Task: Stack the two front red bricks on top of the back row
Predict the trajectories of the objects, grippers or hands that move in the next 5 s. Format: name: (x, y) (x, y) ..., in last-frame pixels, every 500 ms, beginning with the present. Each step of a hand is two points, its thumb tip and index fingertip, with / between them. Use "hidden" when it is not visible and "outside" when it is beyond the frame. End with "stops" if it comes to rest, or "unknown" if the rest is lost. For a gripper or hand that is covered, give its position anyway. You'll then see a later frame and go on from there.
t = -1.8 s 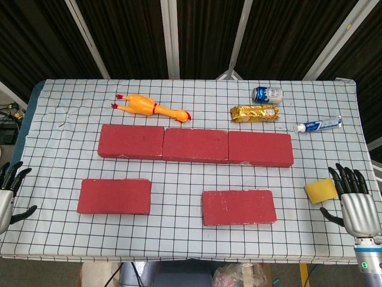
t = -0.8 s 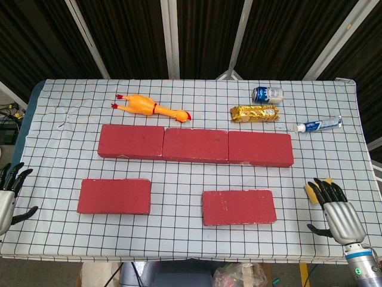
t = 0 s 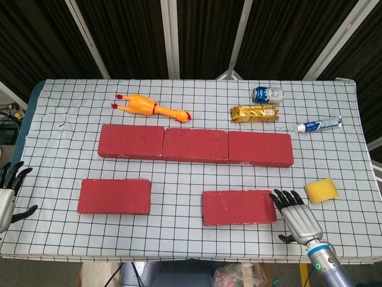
scuffed red brick: (239, 207) (239, 207) (239, 207) (239, 207) (239, 207) (237, 207) (239, 200) (240, 165) (238, 137) (227, 141) (226, 142)
left robot hand: (37, 206)/(32, 169) (36, 206)/(31, 168) (35, 205)/(30, 168) (34, 205)/(29, 168) (35, 205)/(29, 167) (35, 205)/(29, 167) (35, 205)/(28, 167) (33, 204)/(27, 167) (32, 202)/(26, 166) (32, 201)/(24, 165) (30, 200)/(23, 164)
right robot hand: (279, 236)/(269, 195) (264, 233)/(252, 193) (250, 231)/(238, 191) (243, 229)/(231, 190) (242, 226)/(230, 188) (239, 225)/(227, 187) (241, 218)/(230, 178) (241, 183)/(233, 143) (237, 153)/(232, 114) (228, 157)/(220, 120) (227, 158)/(218, 121)

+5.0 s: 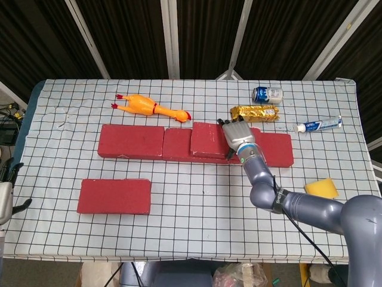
left robot hand: (30, 200)/(23, 164) (31, 200)/(23, 164) (32, 199)/(24, 163) (31, 199)/(23, 163) (31, 199)/(23, 163) (31, 199)/(23, 163) (31, 199)/(23, 163) (31, 199)/(23, 163) (32, 199)/(25, 162) (39, 201)/(32, 163) (48, 203)/(42, 163)
right robot hand: (227, 158)/(218, 121) (228, 158)/(220, 121) (227, 160)/(218, 123) (228, 159)/(219, 122) (227, 160)/(219, 123) (226, 161)/(218, 124) (226, 161)/(217, 125) (225, 161)/(216, 125) (235, 161)/(225, 122) (266, 180)/(261, 138) (300, 207)/(302, 162)

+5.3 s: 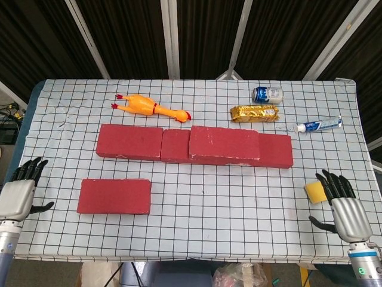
red brick: (115, 196) (115, 196) (115, 196) (115, 196) (115, 196) (116, 196) (116, 196) (118, 185) (124, 162) (132, 135) (141, 130)
left robot hand: (53, 203)/(47, 161) (77, 207)/(82, 165) (90, 214)/(101, 173) (97, 215)/(109, 176) (103, 214)/(115, 176) (106, 213)/(118, 176) (106, 213)/(119, 177) (109, 203)/(121, 167) (115, 179)/(128, 143) (124, 152)/(136, 117) (135, 146)/(144, 111)
right robot hand: (310, 218)/(316, 175) (310, 218)/(316, 175) (311, 218)/(318, 175) (313, 217)/(320, 175) (315, 217)/(322, 174) (316, 216)/(324, 174) (316, 216)/(324, 174) (315, 216)/(324, 174) (315, 215)/(324, 174) (318, 213)/(328, 172) (319, 211)/(331, 171)

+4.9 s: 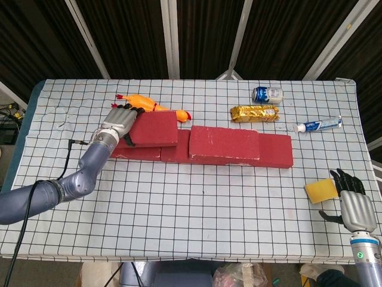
red brick: (140, 130) (141, 132) (144, 134) (146, 135) (150, 138) (152, 138) (153, 139) stops
left robot hand: (135, 145)/(144, 111) (136, 147)/(146, 113) (137, 149)/(148, 116) (139, 149)/(150, 117) (142, 151)/(155, 119) (144, 152)/(156, 120) (146, 152)/(158, 120) stops
right robot hand: (319, 211)/(331, 171) (319, 210)/(331, 171) (321, 210)/(332, 171) (321, 210)/(334, 170) (322, 209)/(335, 170) (322, 209)/(337, 170) (323, 209)/(337, 170) (324, 209)/(339, 169) stops

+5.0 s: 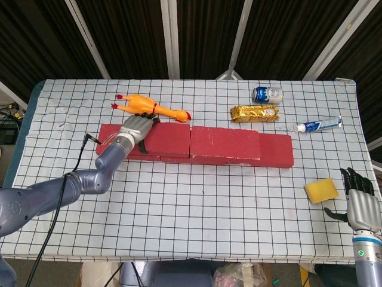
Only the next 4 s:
left robot hand: (147, 153)/(160, 121) (149, 154)/(162, 120) (148, 153)/(162, 119) (129, 147)/(141, 112) (106, 153)/(118, 122) (106, 159)/(118, 130) (111, 161)/(123, 133) (114, 162)/(126, 135) (101, 163)/(112, 132)

